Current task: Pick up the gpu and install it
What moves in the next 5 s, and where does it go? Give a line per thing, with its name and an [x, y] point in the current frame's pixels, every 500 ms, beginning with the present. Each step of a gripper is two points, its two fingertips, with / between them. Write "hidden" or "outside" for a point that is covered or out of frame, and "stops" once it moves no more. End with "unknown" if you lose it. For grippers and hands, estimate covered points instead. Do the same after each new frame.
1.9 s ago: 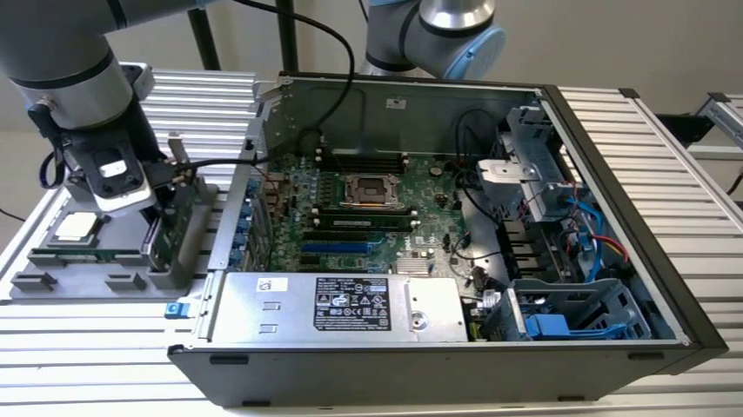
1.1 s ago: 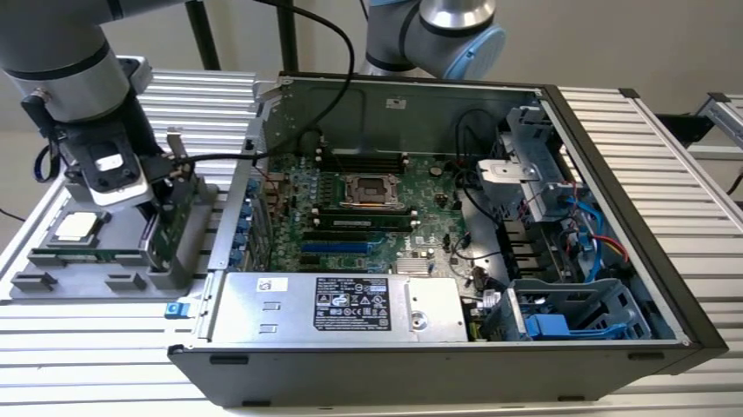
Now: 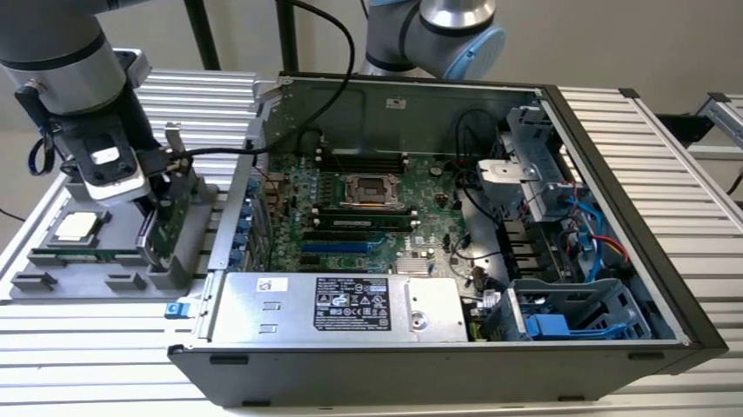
green graphics card: [167, 210] [166, 208] [165, 206] [164, 204] [163, 202] [162, 200] [161, 198] [160, 195] [158, 192] stops
gripper: [158, 215]/[158, 215] [157, 213]/[157, 213] [156, 211]/[156, 211] [155, 209]/[155, 209] [154, 207]/[154, 207] [152, 204]/[152, 204] [151, 202]/[151, 202] [150, 199]/[150, 199] [148, 197]/[148, 197] stops

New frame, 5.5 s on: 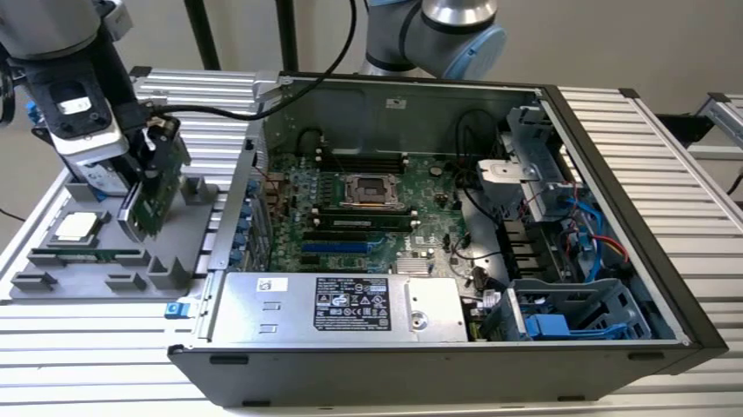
green graphics card: [154, 185] [154, 184] [152, 182] [151, 180] [150, 177] [148, 175] [147, 172] [145, 169] [144, 166] stops
gripper: [144, 189]/[144, 189] [143, 186]/[143, 186] [141, 184]/[141, 184] [140, 181]/[140, 181] [139, 179]/[139, 179] [137, 176]/[137, 176] [136, 173]/[136, 173] [135, 171]/[135, 171] [133, 169]/[133, 169] stops

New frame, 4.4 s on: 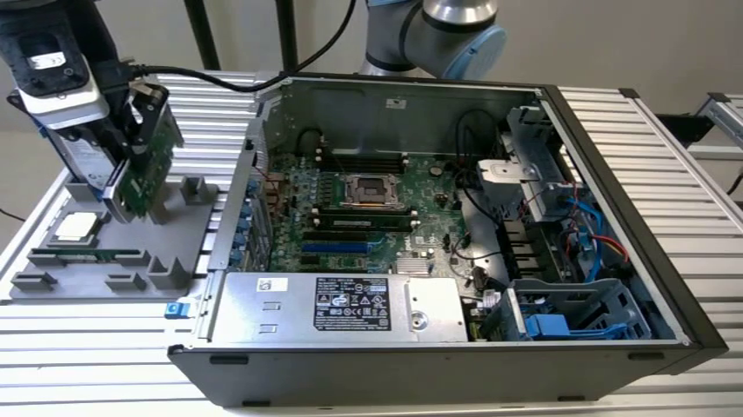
green graphics card: [143, 164] [142, 163] [141, 160] [139, 157] [138, 155] [137, 152] [136, 150] [135, 148] [134, 146] stops
gripper: [132, 167]/[132, 167] [131, 165]/[131, 165] [130, 162]/[130, 162] [129, 160]/[129, 160] [128, 158]/[128, 158] [126, 155]/[126, 155] [125, 152]/[125, 152] [123, 150]/[123, 150] [122, 147]/[122, 147] stops

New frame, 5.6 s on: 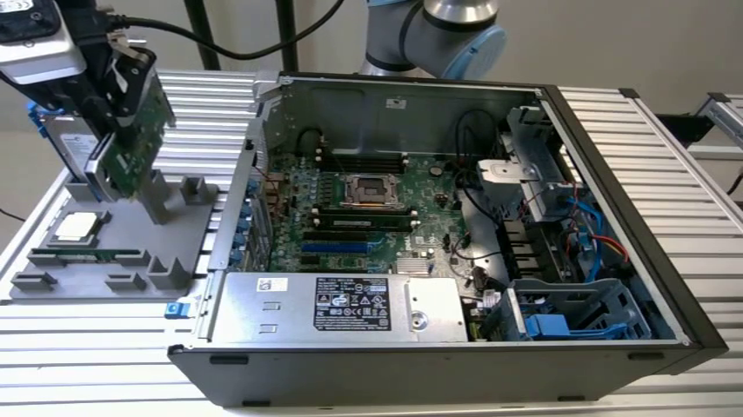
green graphics card: [131, 139] [130, 137] [129, 135] [128, 132] [127, 130] [126, 128] [124, 126] [123, 124] [122, 122] stops
gripper: [119, 141]/[119, 141] [118, 140]/[118, 140] [117, 138]/[117, 138] [116, 136]/[116, 136] [115, 134]/[115, 134] [114, 131]/[114, 131] [112, 129]/[112, 129] [111, 126]/[111, 126] [110, 124]/[110, 124] stops

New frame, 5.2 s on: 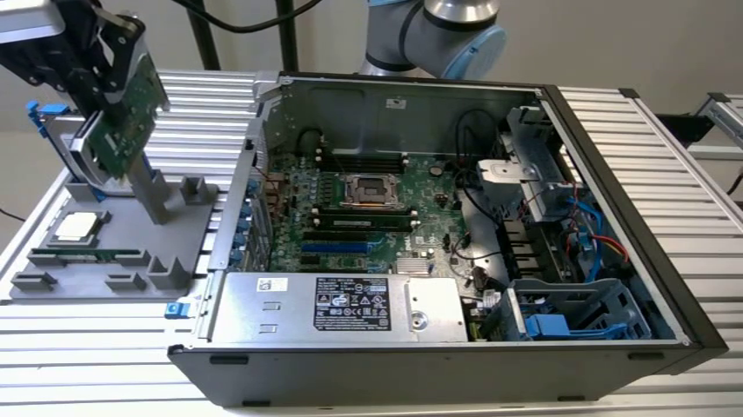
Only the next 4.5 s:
green graphics card: [120, 117] [119, 115] [118, 113] [116, 110] [114, 107] [112, 104] [110, 101] stops
gripper: [108, 120]/[108, 120] [107, 119]/[107, 119] [106, 116]/[106, 116] [103, 112]/[103, 112] [101, 108]/[101, 108] [99, 103]/[99, 103] [96, 98]/[96, 98] stops

